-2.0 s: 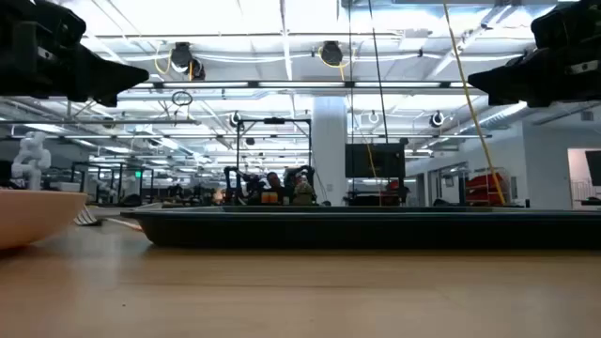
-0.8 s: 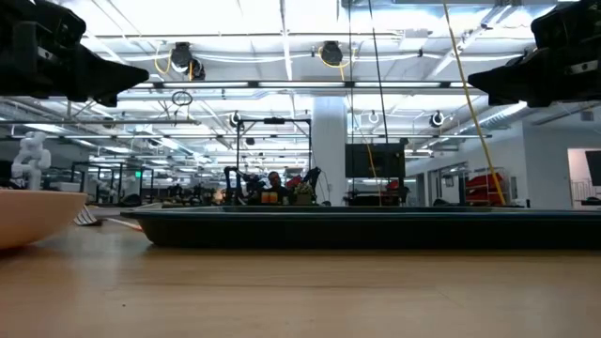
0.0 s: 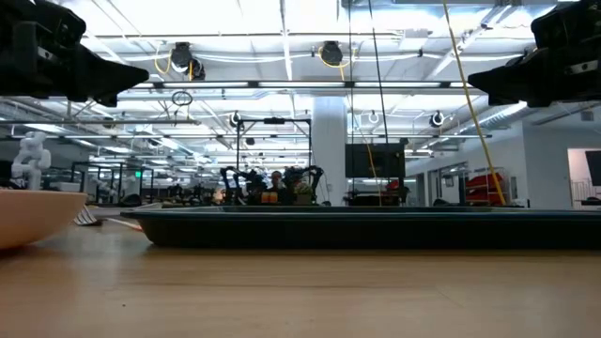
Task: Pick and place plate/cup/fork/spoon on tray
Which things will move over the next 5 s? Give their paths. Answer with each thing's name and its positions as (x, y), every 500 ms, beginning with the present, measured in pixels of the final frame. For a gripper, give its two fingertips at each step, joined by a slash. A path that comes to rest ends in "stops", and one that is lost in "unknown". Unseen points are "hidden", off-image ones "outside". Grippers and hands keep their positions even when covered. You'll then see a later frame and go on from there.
robot's left gripper: (147, 74)/(147, 74) (147, 74)/(147, 74) (147, 74)/(147, 74) (147, 74)/(147, 74) (147, 74)/(147, 74) (147, 63)/(146, 63) (132, 1)/(132, 0) outside outside outside outside
robot's right gripper: (473, 89)/(473, 89) (473, 89)/(473, 89) (473, 89)/(473, 89) (473, 89)/(473, 89) (473, 89)/(473, 89) (473, 89)/(473, 89) (472, 89)/(472, 89) (467, 90)/(467, 90) (468, 46)/(468, 46) (460, 23)/(460, 23) outside

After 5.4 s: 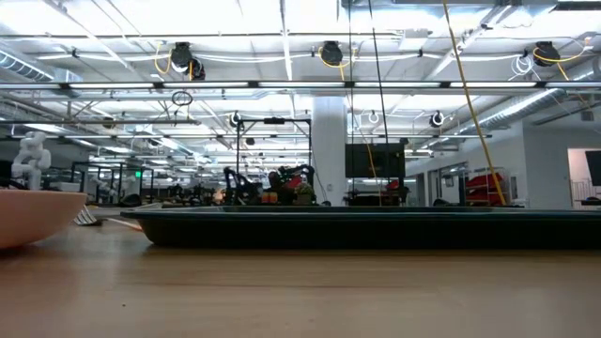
green textured cup: hidden hidden hidden hidden hidden hidden hidden hidden (539, 69) (415, 49) (403, 74)
robot's right gripper: outside outside outside outside outside outside outside outside outside (434, 9)/(434, 9) (417, 61)/(416, 61)

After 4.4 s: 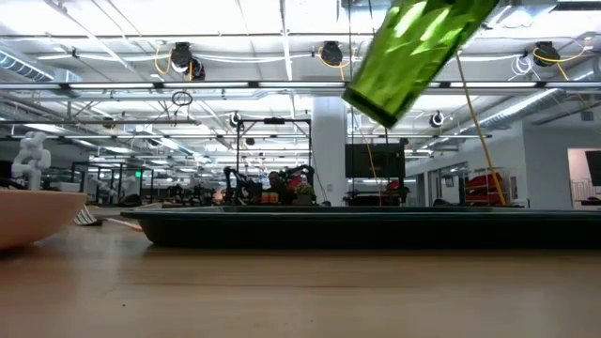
green textured cup: (419, 45) (399, 66) (416, 108) (424, 115) (445, 142) (460, 164) (454, 168) (466, 167) stops
robot's right gripper: (449, 5)/(449, 5) (418, 51)/(418, 51) (435, 86)/(435, 86) (435, 90)/(435, 90) (454, 121)/(454, 121) (467, 138)/(467, 138) (466, 144)/(464, 143) (464, 133)/(460, 131) (448, 80)/(446, 85) outside (342, 2)/(341, 14)

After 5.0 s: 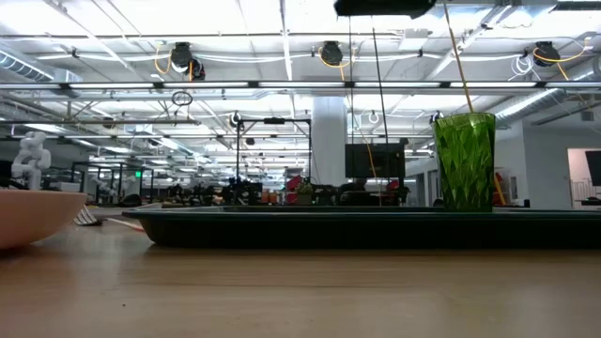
peach plate: (33, 218) (33, 218) (33, 218) (33, 217) (35, 217) (36, 216) (36, 216) (36, 216) (36, 216) (50, 216) (54, 142)
robot's right gripper: (342, 2)/(341, 14) (334, 25)/(329, 42) (359, 6)/(349, 28) (378, 19)/(363, 41) (391, 15)/(372, 40) (407, 4)/(384, 34) (414, 4)/(389, 34) (414, 4)/(389, 34) (416, 2)/(391, 32) (419, 0)/(392, 31) outside/(403, 18)

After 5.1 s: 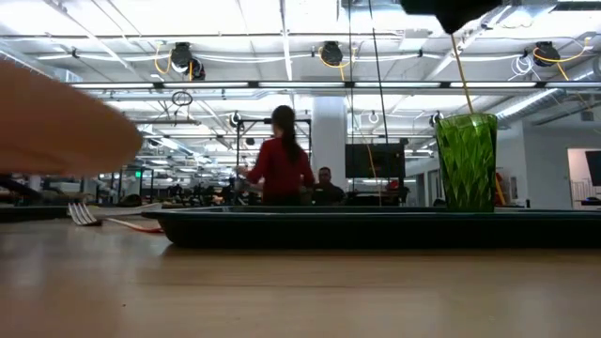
peach plate: (54, 124) (125, 42) (288, 33) (352, 56) (385, 107) (379, 162) (384, 173) (393, 196) (395, 205) stops
robot's left gripper: outside outside (277, 4)/(277, 4) (366, 29)/(367, 29) (386, 96)/(386, 97) (382, 151)/(382, 151) (380, 166)/(380, 166) (382, 165)/(382, 166) (386, 127)/(387, 126) (307, 80)/(306, 79) (190, 159)/(189, 160)
robot's right gripper: outside/(411, 7) outside outside outside outside outside outside outside outside outside outside

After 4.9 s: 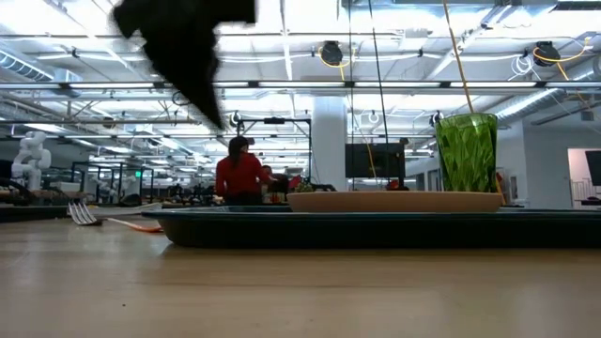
fork with orange handle: (115, 220) (115, 220) (115, 220) (115, 220) (115, 220) (115, 220) (116, 220) (126, 220) (130, 221) stops
robot's left gripper: (222, 137)/(221, 138) (127, 193)/(125, 195) (119, 206)/(118, 217) (124, 204)/(144, 206) (98, 211)/(142, 205) (90, 230)/(137, 226) (95, 229)/(138, 228) (114, 227)/(147, 228) (142, 226)/(150, 227) (154, 225)/(158, 226) (162, 224)/(164, 224)
robot's right gripper: outside outside outside outside (477, 21)/(477, 21) (465, 46)/(465, 46) (461, 52)/(461, 52) (455, 54)/(455, 54) (455, 54)/(455, 54) (456, 54)/(456, 54) (461, 55)/(461, 55)

